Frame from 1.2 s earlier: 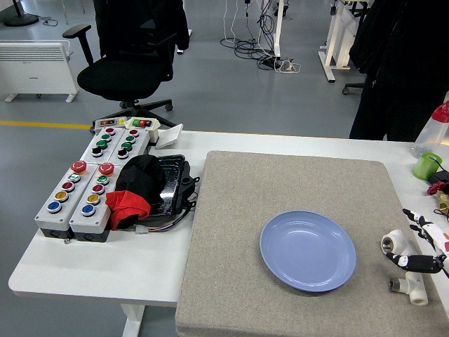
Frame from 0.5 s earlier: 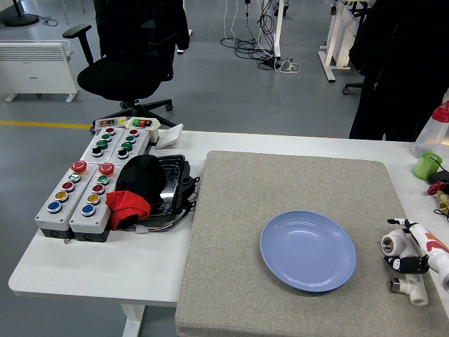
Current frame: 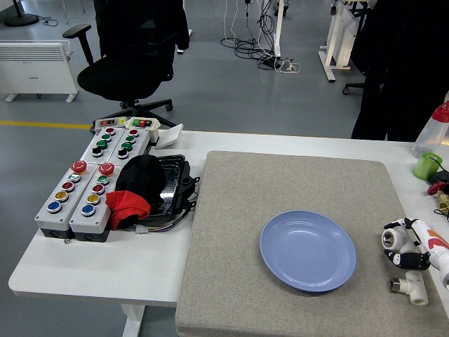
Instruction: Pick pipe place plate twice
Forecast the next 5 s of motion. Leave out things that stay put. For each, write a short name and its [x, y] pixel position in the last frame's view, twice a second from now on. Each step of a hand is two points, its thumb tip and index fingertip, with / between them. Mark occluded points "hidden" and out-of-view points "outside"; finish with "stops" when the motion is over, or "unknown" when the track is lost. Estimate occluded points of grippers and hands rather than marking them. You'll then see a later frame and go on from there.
white tee pipe fitting with female metal socket: [399, 241] [331, 222] [288, 246] stops
white tee pipe fitting with male metal thread: [411, 287] [411, 287] [411, 287] [411, 287] [411, 287] [411, 287] [411, 283] [400, 263] [352, 224] [327, 242] [328, 247]
black and white robot hand: [385, 251]/[384, 227] [319, 236]/[316, 209] [280, 263]/[268, 226] [300, 253]/[297, 199] [353, 264]/[357, 208] [389, 296]/[389, 247] [405, 294]/[403, 260] [396, 272]/[390, 247] [349, 234]/[341, 208] [324, 253]/[315, 220] [331, 242]/[329, 194]
human hand on the right: outside outside outside outside outside outside [389, 92]/[395, 95] [443, 3]/[443, 9] outside outside outside

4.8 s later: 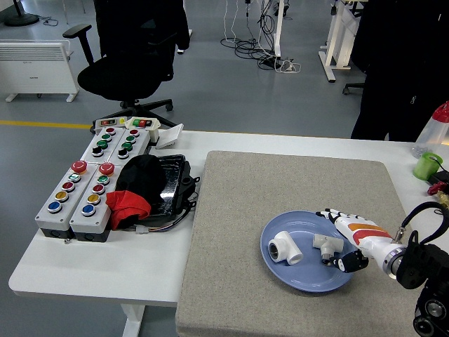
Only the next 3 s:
black and white robot hand: [323, 260]/[316, 213] [344, 214]/[349, 165] [427, 190]/[434, 141] outside [436, 214]/[441, 204] [446, 233]/[441, 223] [448, 234]/[442, 227]
human hand on the left: outside outside [309, 25]/[303, 24] [363, 76]/[358, 85] [343, 89]/[344, 94] [339, 124]/[323, 132] [335, 236]/[313, 247]

